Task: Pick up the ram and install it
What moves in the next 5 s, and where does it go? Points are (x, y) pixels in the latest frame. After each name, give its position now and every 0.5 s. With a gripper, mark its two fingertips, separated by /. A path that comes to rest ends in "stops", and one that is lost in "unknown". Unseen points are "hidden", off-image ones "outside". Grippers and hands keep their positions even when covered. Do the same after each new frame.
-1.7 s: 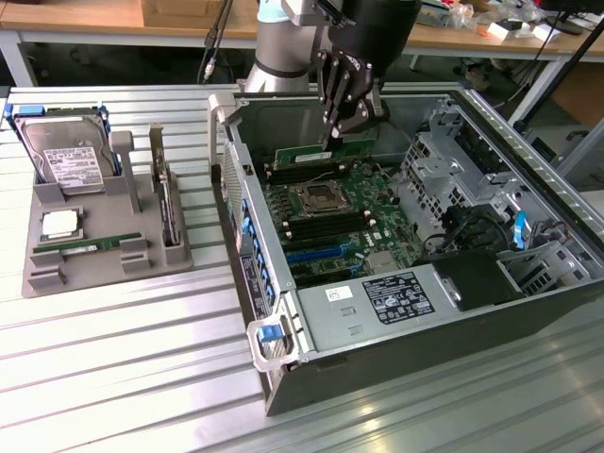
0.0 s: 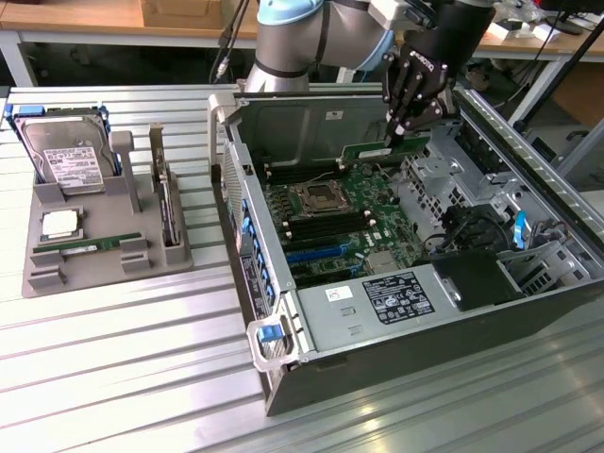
green RAM stick: (385, 151) (387, 151) (390, 151) (392, 151) (394, 151) (393, 155) (391, 159) (389, 163) (387, 167) (385, 171) (383, 175)
gripper: (385, 142)/(386, 143) (398, 141)/(399, 142) (399, 141)/(399, 142) (399, 141)/(399, 142) (398, 141)/(399, 142) (396, 146)/(397, 147) (394, 150)/(395, 151) (393, 153)/(394, 154) (390, 159)/(391, 160) (388, 164)/(389, 165) (386, 167)/(387, 168)

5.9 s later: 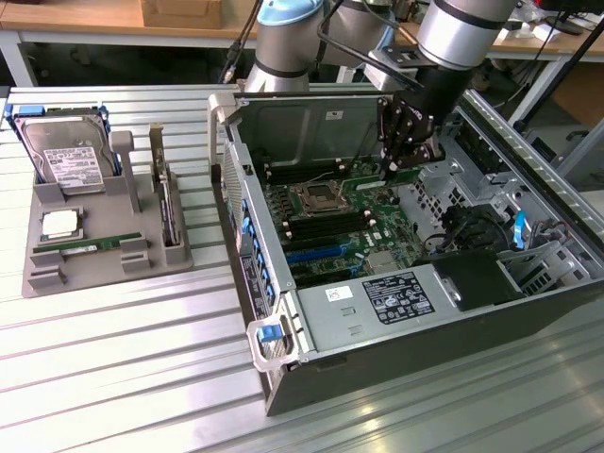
green RAM stick: (380, 182) (379, 185) (378, 187) (377, 189) (376, 192) (375, 194) (374, 197) (372, 199) (371, 202) (370, 204) (369, 207)
gripper: (383, 175)/(384, 176) (382, 176)/(383, 177) (381, 179)/(382, 180) (380, 181)/(381, 182) (379, 184)/(379, 185) (377, 187)/(378, 188) (376, 190)/(377, 191) (375, 192)/(376, 193) (374, 195)/(375, 196) (373, 197)/(373, 198) (372, 199)/(372, 200)

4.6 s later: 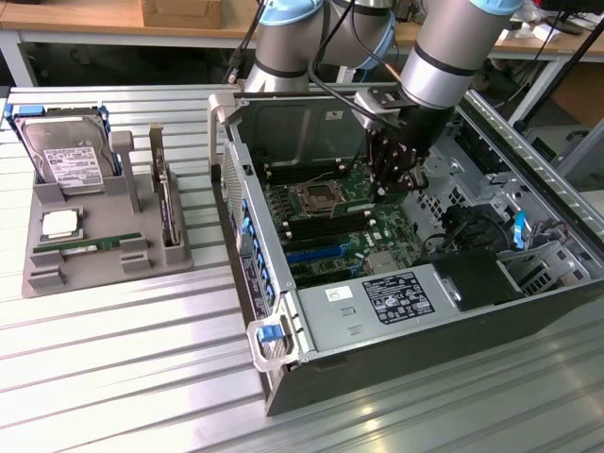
green RAM stick: (370, 205) (369, 207) (368, 209) (367, 212) (366, 214) stops
gripper: (372, 197)/(373, 198) (371, 200)/(372, 201) (371, 202)/(371, 203) (369, 205)/(370, 206) (368, 206)/(369, 207) (367, 209)/(368, 210) (366, 211)/(367, 212) (366, 212)/(366, 213) (365, 215)/(365, 216) (364, 216)/(365, 217) (367, 209)/(368, 210)

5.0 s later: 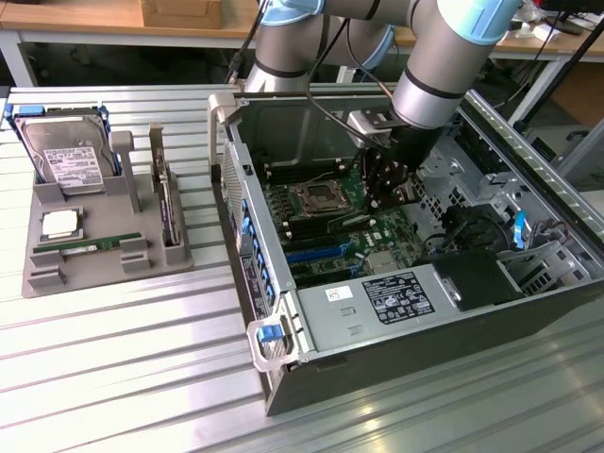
green RAM stick: (364, 218) (364, 218) (362, 218) (356, 219) (357, 215) (359, 210) (362, 200) (355, 199) (345, 201) (337, 204) (336, 206)
gripper: (367, 209)/(368, 210) (367, 209)/(368, 210) (366, 209)/(367, 210) (362, 210)/(363, 211) (357, 210)/(358, 211) (362, 202)/(362, 203) (366, 191)/(367, 192) (357, 192)/(358, 193) (348, 193)/(348, 194) (343, 196)/(344, 197) (337, 201)/(337, 202)

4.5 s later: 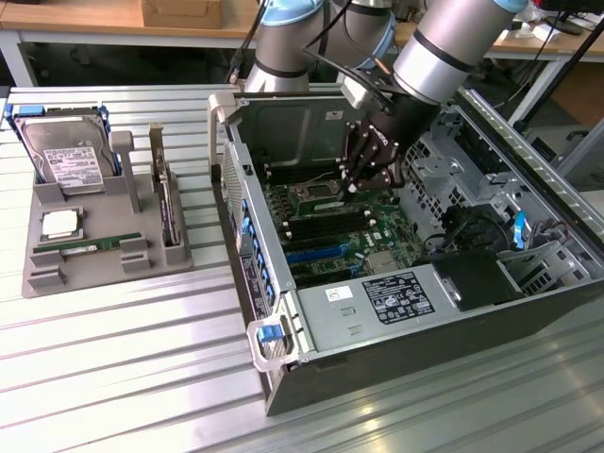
green RAM stick: (337, 204) (336, 206) (335, 208) (334, 210) (335, 213) (335, 214) (334, 215) (334, 216) (335, 218) stops
gripper: (343, 196)/(344, 197) (337, 201)/(337, 202) (337, 201)/(337, 202) (338, 203)/(338, 205) (339, 206)/(340, 207) (340, 208)/(340, 210) (339, 208)/(340, 210) (338, 210)/(339, 211) (343, 213)/(343, 214) stops

